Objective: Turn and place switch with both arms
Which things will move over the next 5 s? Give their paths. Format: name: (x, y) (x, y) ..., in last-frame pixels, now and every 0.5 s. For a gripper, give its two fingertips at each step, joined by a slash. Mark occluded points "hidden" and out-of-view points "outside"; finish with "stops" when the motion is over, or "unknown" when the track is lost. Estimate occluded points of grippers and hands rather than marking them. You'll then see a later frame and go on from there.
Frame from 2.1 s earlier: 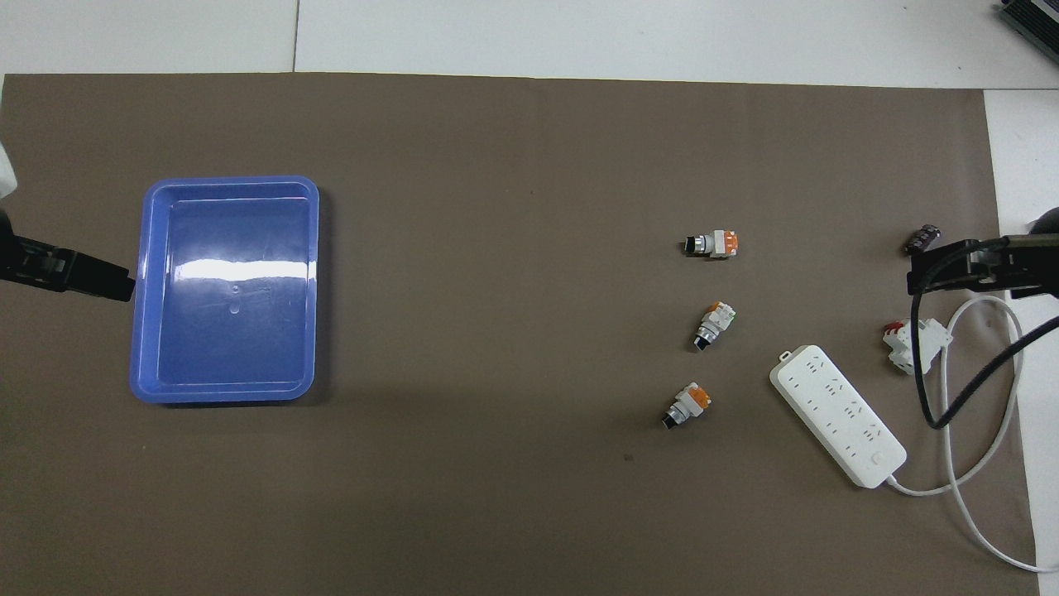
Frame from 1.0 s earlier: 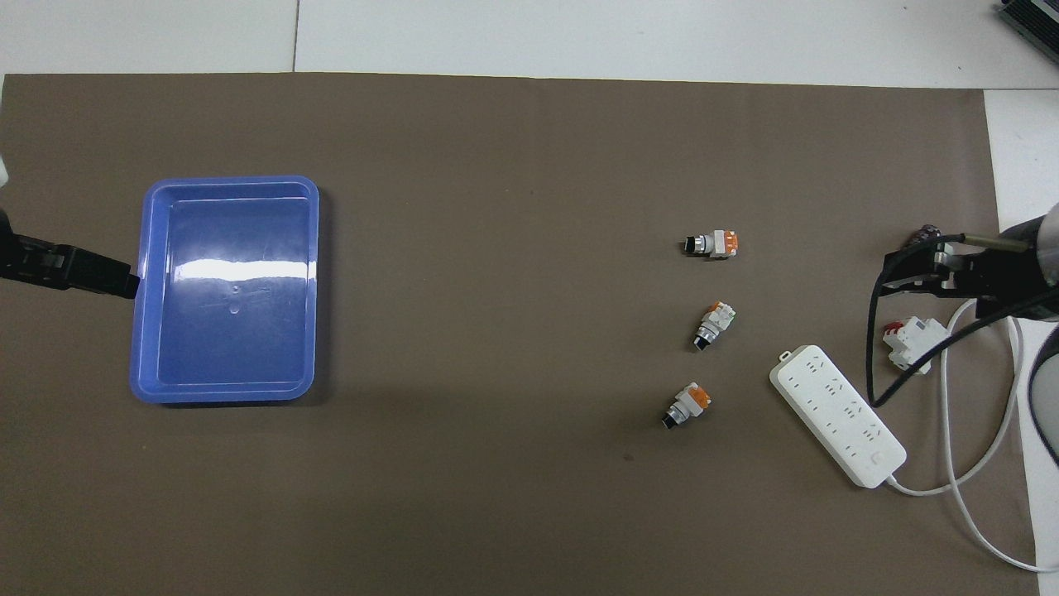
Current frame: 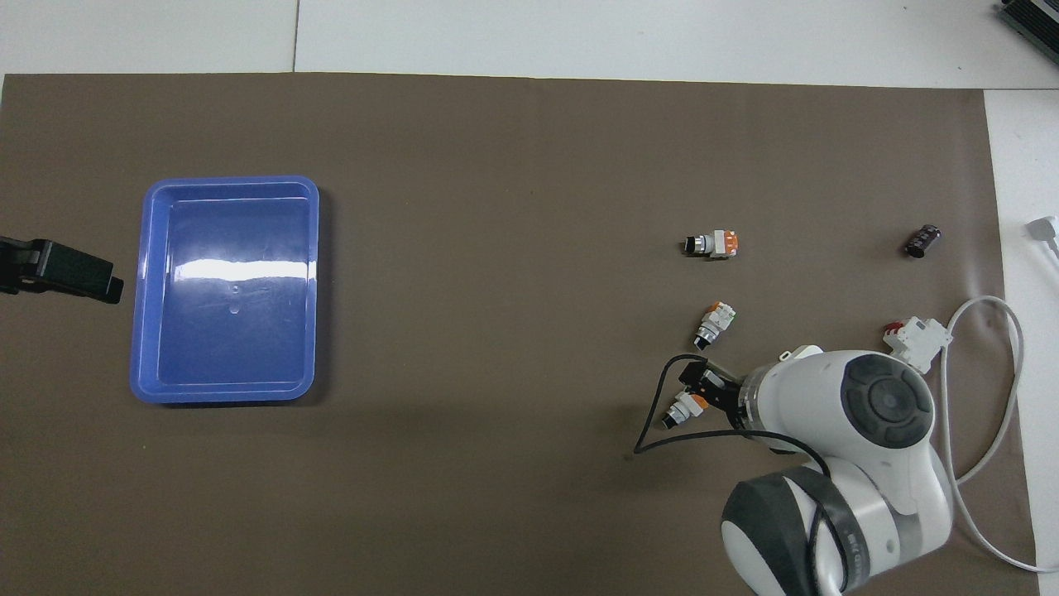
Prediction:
white and orange rotary switch with black knob: (687, 404) (687, 404) (689, 404) (686, 372) (653, 330) (600, 296) (575, 273) (553, 279) (547, 281) stops
robot's left gripper: (110, 290)/(15, 282) (120, 307)/(27, 300) (118, 292)/(24, 285) (109, 291)/(12, 285) (117, 296)/(21, 289) (170, 278)/(85, 271) (262, 247)/(207, 249) (378, 220)/(346, 228) (474, 236)/(446, 239) (510, 264)/(489, 264) (514, 278)/(499, 277)
robot's right gripper: (738, 425)/(686, 386) (708, 428)/(665, 387) (694, 421)/(666, 394) (690, 380)/(674, 356) (661, 339)/(648, 307) (591, 319)/(586, 278) (562, 297)/(562, 255) (542, 305)/(541, 263) (533, 307)/(532, 265) stops

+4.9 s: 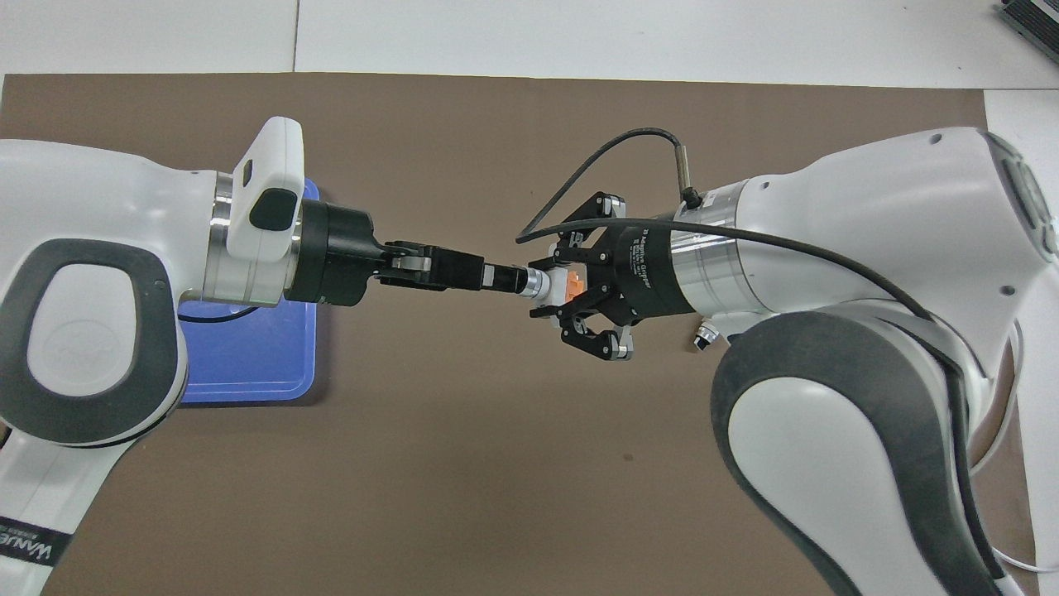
white and orange rotary switch with black knob: (546, 285) (548, 282) (548, 281) (550, 285) (551, 288) (551, 288) (549, 290) (544, 298) (534, 307) (510, 308) (411, 323)
robot's left gripper: (513, 277)/(496, 276) (526, 272)/(513, 272) (521, 271)/(516, 272) (519, 271)/(515, 278) (517, 276)/(515, 285) (516, 277)/(515, 287) (514, 279)/(514, 289) (510, 284)/(509, 295) (506, 297)/(505, 308) (478, 295)/(477, 305) (384, 305)/(380, 312)
robot's right gripper: (534, 310)/(532, 269) (536, 309)/(535, 268) (536, 310)/(535, 269) (537, 312)/(536, 270) (538, 316)/(536, 273) (538, 315)/(536, 272) (537, 317)/(535, 274) (532, 322)/(530, 279) (565, 361)/(551, 274) (694, 357)/(651, 276) (806, 308)/(734, 264)

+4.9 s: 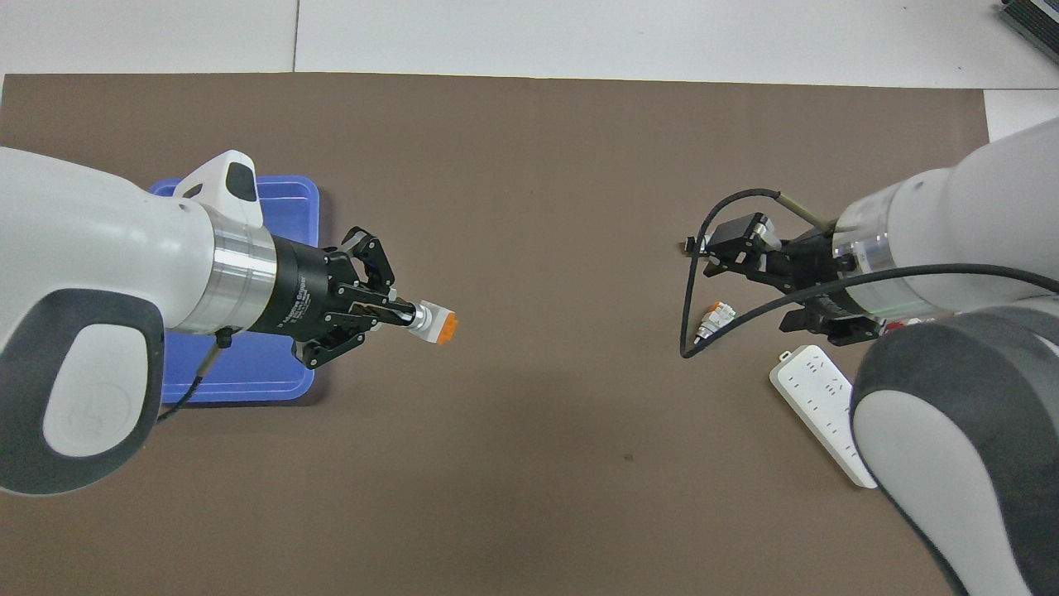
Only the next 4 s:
white and orange rotary switch with black knob: (429, 321) (291, 339) (241, 321) (246, 312) (250, 318) (254, 324) stops
robot's left gripper: (403, 306)/(400, 313) (264, 322)/(258, 327) (213, 302)/(207, 305) (232, 306)/(226, 308) (244, 321)/(237, 322) (253, 310)/(215, 309) (243, 259)/(172, 254) (208, 244)/(123, 232) (160, 245)/(66, 233)
robot's right gripper: (783, 318)/(714, 267) (941, 319)/(857, 298) (970, 305)/(880, 290) stops

